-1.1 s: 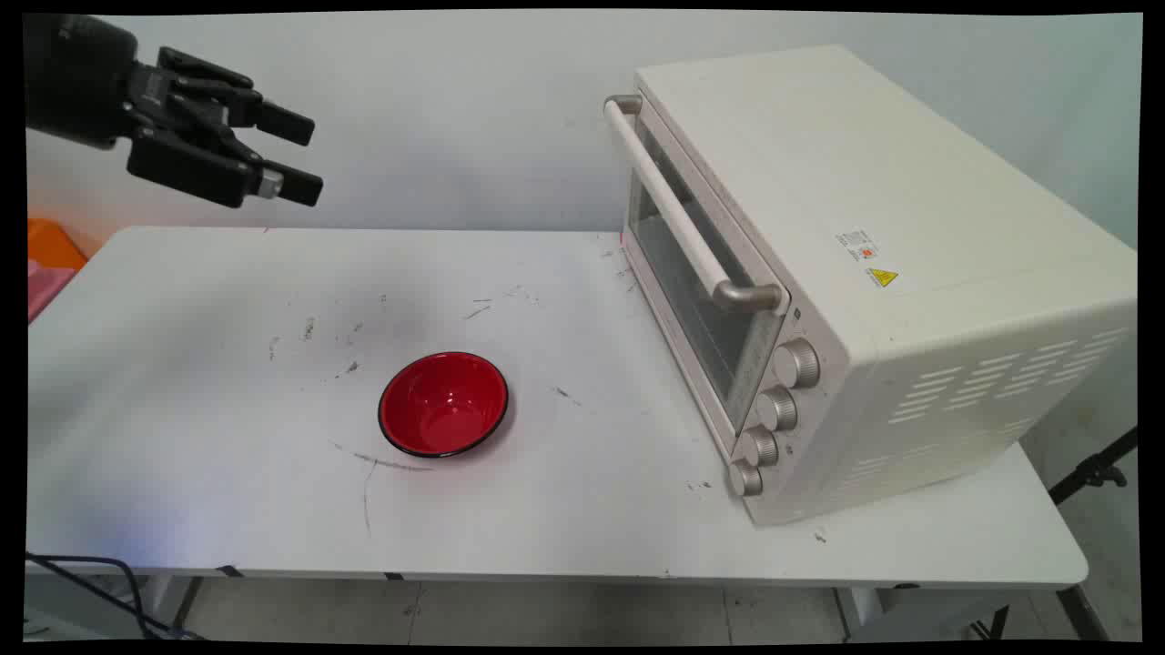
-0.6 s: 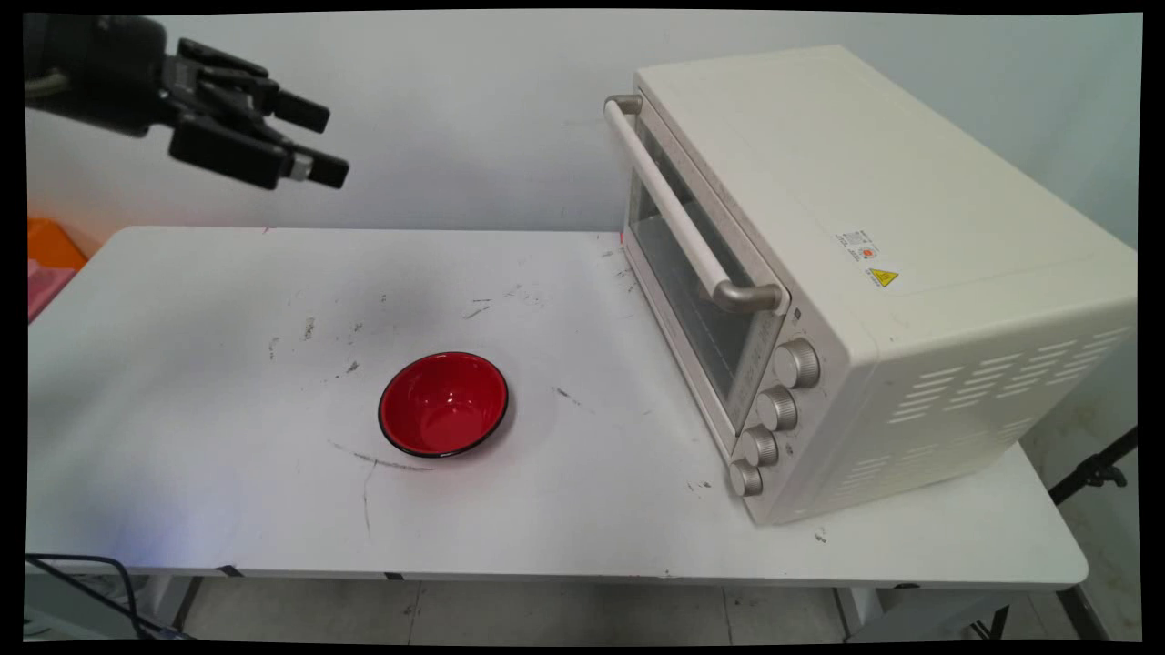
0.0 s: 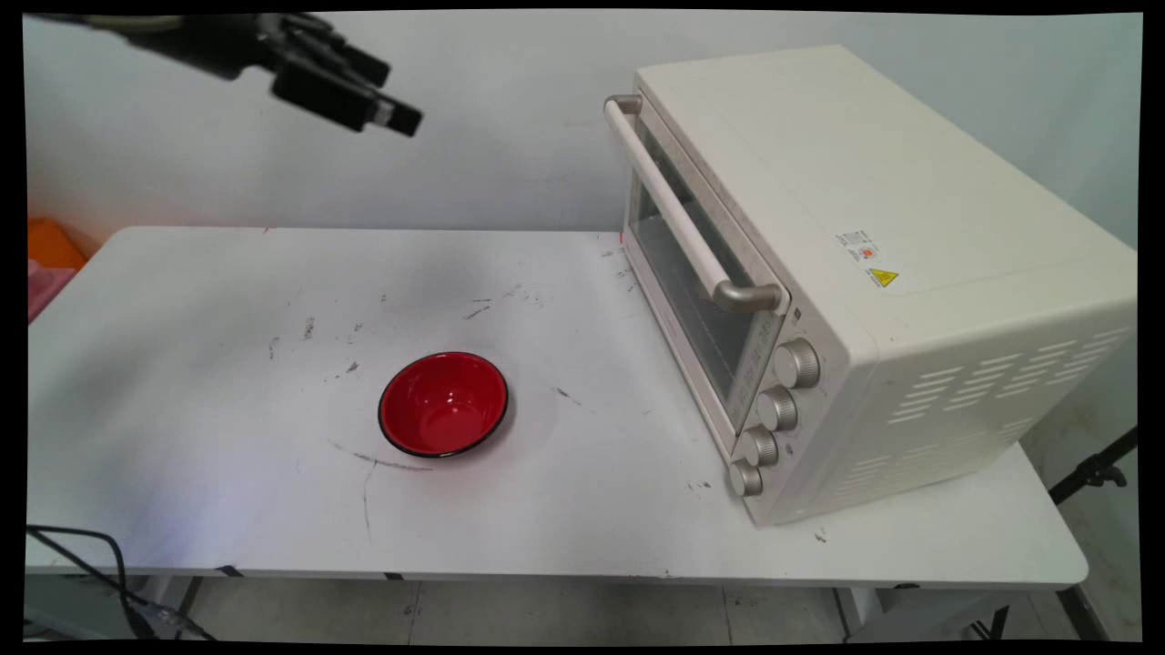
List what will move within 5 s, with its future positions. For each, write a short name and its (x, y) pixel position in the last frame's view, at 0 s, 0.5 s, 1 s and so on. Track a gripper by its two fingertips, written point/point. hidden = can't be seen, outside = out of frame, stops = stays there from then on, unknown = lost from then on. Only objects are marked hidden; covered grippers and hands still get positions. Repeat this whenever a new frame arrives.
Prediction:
oven door with glass window and handle: (692, 264) (692, 264) (692, 264) (692, 264) (692, 264) (692, 264) (686, 265) (672, 271) (649, 279) (630, 288) (616, 297)
black robot gripper: (417, 124)/(386, 76) (510, 109)/(475, 60) (599, 126)/(568, 82) (647, 147)/(625, 113) (660, 163)/(640, 130) (673, 179)/(654, 148) (670, 196)/(653, 166) (647, 216)/(632, 187) (610, 237)/(595, 213) (578, 249)/(556, 238) (558, 258)/(529, 260)

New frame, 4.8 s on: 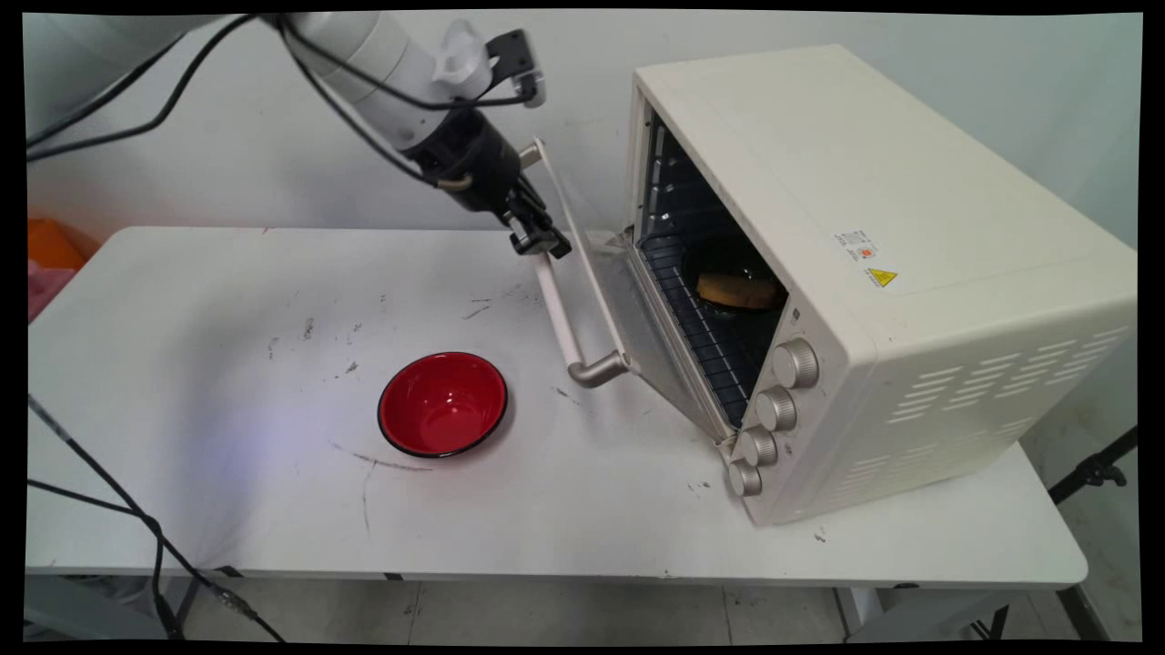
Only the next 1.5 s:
oven door with glass window and handle: (621, 293) (609, 303) (598, 313) (592, 322)
black robot gripper: (564, 251)/(537, 251) (547, 268)/(517, 273) (530, 285)/(502, 299) (520, 298)/(493, 314)

